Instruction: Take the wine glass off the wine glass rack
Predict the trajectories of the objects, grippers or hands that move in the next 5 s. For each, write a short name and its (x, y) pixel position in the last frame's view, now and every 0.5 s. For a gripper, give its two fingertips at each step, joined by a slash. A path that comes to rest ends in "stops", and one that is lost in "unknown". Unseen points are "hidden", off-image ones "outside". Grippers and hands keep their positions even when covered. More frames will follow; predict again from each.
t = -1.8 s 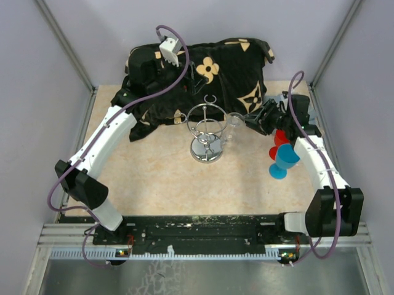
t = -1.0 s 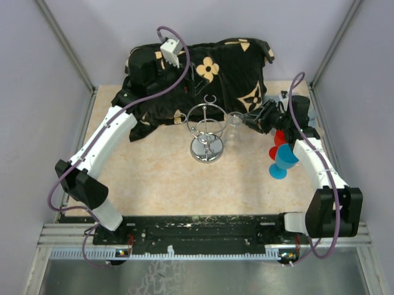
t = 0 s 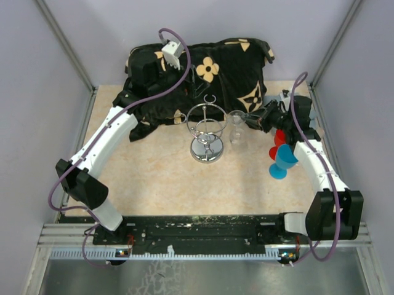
clear wine glass: (238, 131) (243, 131) (250, 127) (257, 115) (260, 105) (258, 104) (256, 102) (255, 101) (254, 99) (250, 98) (243, 90)
robot's left gripper: (192, 75)/(209, 83) (192, 76)/(209, 84) (197, 78)/(212, 85) (210, 87)/(219, 90) (239, 104)/(244, 107) (244, 103)/(248, 105) (246, 97)/(249, 99) (248, 99)/(249, 101) (249, 101)/(249, 101) (247, 108)/(247, 108) (232, 90)/(232, 90)
robot's right gripper: (243, 117)/(243, 117) (247, 117)/(247, 118) (258, 119)/(258, 119) (266, 97)/(266, 97) (267, 93)/(267, 94) (267, 91)/(267, 91) (264, 94)/(264, 95) (259, 94)/(259, 94) (258, 94)/(260, 94) (266, 91)/(274, 92) (270, 89)/(282, 94)

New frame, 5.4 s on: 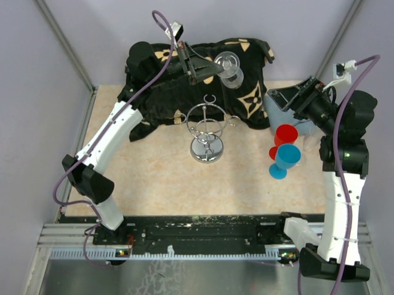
clear wine glass: (230, 72) (235, 82) (247, 93) (263, 103) (257, 132) (257, 146) (255, 149) (254, 151) (252, 153) (249, 156) (248, 152)
robot's left gripper: (223, 68)/(223, 68) (226, 77)/(226, 77) (233, 102)/(233, 102) (244, 129)/(244, 129) (235, 160)/(235, 160) (230, 170)/(230, 170) (230, 169)/(230, 169) (228, 169)/(228, 169) (226, 170)/(226, 170) (223, 171)/(223, 171) (233, 149)/(224, 165)
robot's right gripper: (270, 90)/(283, 96) (269, 97)/(282, 103) (273, 85)/(286, 91) (278, 70)/(293, 77) (275, 86)/(292, 92) (267, 111)/(281, 116) (259, 126)/(272, 130) (256, 133)/(265, 135) (255, 140)/(261, 141) (254, 144)/(256, 144) (249, 145)/(250, 146)

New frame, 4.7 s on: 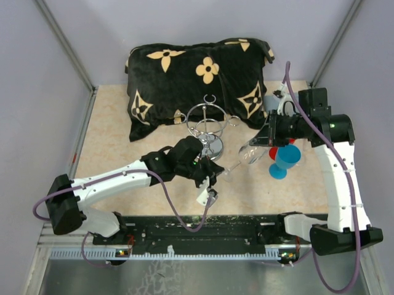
clear wine glass: (248, 156) (248, 150) (253, 144) (259, 143) (273, 134) (308, 122) (341, 115) (353, 126) (344, 144) (326, 156) (315, 161)
robot's left gripper: (223, 170)/(223, 170) (234, 141)/(226, 160) (234, 128)/(230, 150) (234, 123)/(233, 146) (233, 120)/(234, 145) (245, 91)/(252, 121) (242, 70)/(255, 100) (209, 56)/(227, 81) (188, 55)/(208, 76) (190, 58)/(209, 79) (193, 62)/(211, 81)
robot's right gripper: (251, 144)/(252, 144) (251, 143)/(251, 143) (257, 136)/(258, 136) (263, 134)/(263, 134) (275, 127)/(276, 127) (306, 113)/(308, 114) (337, 101)/(338, 101) (355, 105)/(356, 106) (344, 133)/(345, 134) (326, 149)/(327, 149) (316, 155)/(317, 155)

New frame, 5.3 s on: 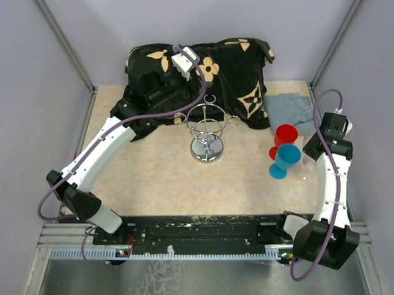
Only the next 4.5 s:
clear wine glass: (310, 163) (305, 164) (304, 165) stops
robot's left gripper: (193, 62)/(211, 82) (194, 61)/(212, 81) (194, 61)/(212, 81) (194, 62)/(213, 82) (195, 62)/(213, 82) (196, 64)/(213, 84) (196, 65)/(213, 85) (178, 75)/(197, 85) (166, 91)/(185, 97) (163, 91)/(183, 97)
robot's right gripper: (310, 153)/(310, 153) (306, 154)/(307, 154) (304, 156)/(305, 156) (304, 157)/(305, 158) (304, 157)/(307, 159) (303, 156)/(309, 160) (307, 143)/(317, 150) (286, 116)/(307, 126) (274, 126)/(295, 135) (275, 127)/(297, 136)

